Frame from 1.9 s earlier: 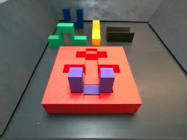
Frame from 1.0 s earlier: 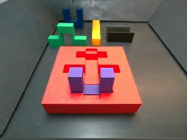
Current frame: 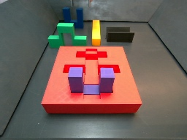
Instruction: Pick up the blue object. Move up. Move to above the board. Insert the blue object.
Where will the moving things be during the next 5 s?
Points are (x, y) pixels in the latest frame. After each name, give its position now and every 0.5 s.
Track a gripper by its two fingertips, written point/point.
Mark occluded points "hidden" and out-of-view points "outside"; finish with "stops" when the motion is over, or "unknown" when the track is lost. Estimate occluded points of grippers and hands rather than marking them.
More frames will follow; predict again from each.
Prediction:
blue U-shaped block: (73, 18) (73, 18) (73, 18) (73, 18) (73, 18) (73, 17) (73, 15) (73, 13) (71, 3) hidden hidden
gripper: (89, 6)/(73, 6) (90, 9)/(74, 8) (89, 13)/(73, 12) (88, 16)/(73, 15) (84, 16)/(77, 16) (83, 16)/(76, 15) (82, 16)/(76, 16) (84, 13)/(77, 12) outside outside outside

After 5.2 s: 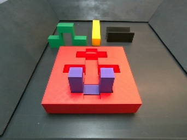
blue U-shaped block: hidden hidden hidden hidden (97, 7) (96, 15) (97, 25) (98, 32) (97, 34) (96, 36) (95, 39)
gripper: outside outside outside outside outside (116, 11)/(102, 11) (116, 23)/(103, 23) (115, 28)/(103, 29) (115, 30)/(102, 31) (113, 33)/(101, 34) (112, 36)/(100, 36)

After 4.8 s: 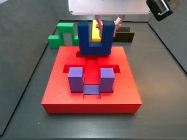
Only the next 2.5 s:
blue U-shaped block: (96, 38) (93, 39) (91, 39) (91, 40) (91, 42) (92, 45)
gripper: (113, 35)/(101, 36) (110, 36)/(98, 36) (108, 36)/(96, 37) (108, 37)/(96, 37) (109, 38)/(97, 38) (110, 42)/(98, 42)

